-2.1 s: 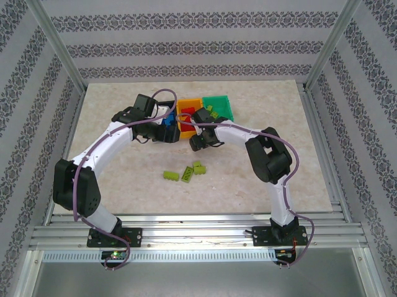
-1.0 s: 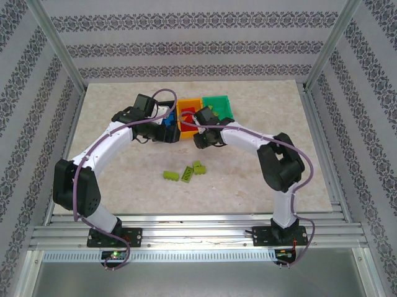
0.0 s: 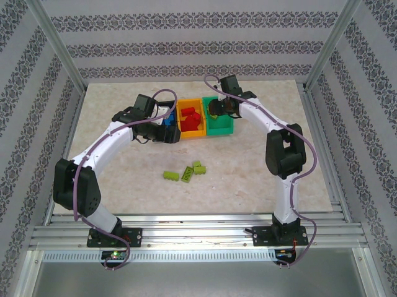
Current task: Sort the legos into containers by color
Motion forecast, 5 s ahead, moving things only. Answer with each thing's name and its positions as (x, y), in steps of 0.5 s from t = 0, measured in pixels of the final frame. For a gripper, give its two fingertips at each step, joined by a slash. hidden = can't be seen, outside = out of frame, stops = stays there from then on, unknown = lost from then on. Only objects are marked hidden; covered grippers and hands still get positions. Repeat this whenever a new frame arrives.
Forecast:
small lime green brick: (213, 116) hidden hidden hidden hidden (215, 124) (215, 124) (215, 124) (215, 124) hidden hidden
robot's right gripper: (213, 109)/(221, 108) (214, 122)/(223, 121) (202, 142)/(210, 140) (200, 161)/(208, 158) (194, 174)/(205, 168) (195, 175)/(206, 169) (194, 174)/(205, 168) (195, 173)/(203, 168) (207, 146)/(215, 144) (217, 111)/(229, 112) (207, 133)/(219, 132)

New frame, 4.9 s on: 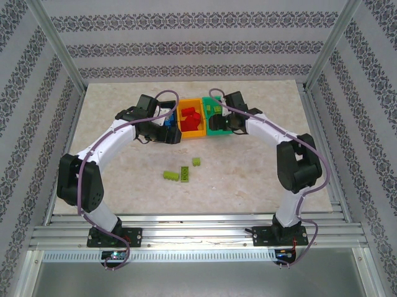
small lime green brick: (196, 161) hidden hidden hidden hidden hidden hidden (222, 114) (222, 114) hidden hidden
robot's right gripper: (212, 124)/(224, 124) (193, 159)/(204, 155) (192, 165)/(199, 161) (208, 137)/(216, 136) (215, 108)/(226, 108) (203, 131)/(215, 128) (187, 170)/(198, 165) (180, 180)/(191, 174) (183, 178)/(192, 173) (206, 152)/(213, 150) (219, 116)/(227, 116)

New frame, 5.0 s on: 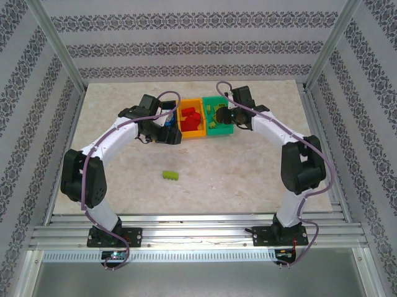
long lime green brick: (171, 175) (171, 175) (171, 175) (171, 175) (171, 175) (173, 172) hidden hidden (213, 116) stops
robot's left gripper: (162, 139)/(178, 141) (162, 140)/(178, 141) (160, 141)/(176, 143) (160, 158)/(177, 159) (163, 177)/(182, 180) (165, 175)/(180, 178) (182, 149)/(196, 151) (206, 114)/(219, 115) (206, 104)/(224, 106) (158, 127)/(179, 128) (113, 147)/(135, 144)
robot's right gripper: (219, 116)/(226, 116) (214, 119)/(224, 118) (217, 153)/(228, 150) (220, 157)/(230, 155) (218, 156)/(228, 153) (218, 155)/(228, 153) (228, 150)/(237, 150) (232, 147)/(240, 149) (232, 146)/(240, 148) (245, 140)/(259, 142) (275, 139)/(296, 146)

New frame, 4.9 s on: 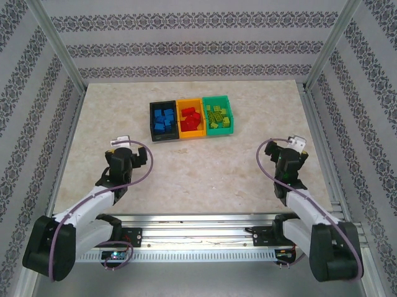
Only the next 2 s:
robot's left gripper: (117, 149)/(139, 147) (109, 136)/(131, 131) (104, 133)/(126, 129) (112, 140)/(133, 138) (117, 141)/(138, 140)
robot's right gripper: (275, 140)/(297, 149) (263, 138)/(284, 141) (256, 137)/(277, 137) stops

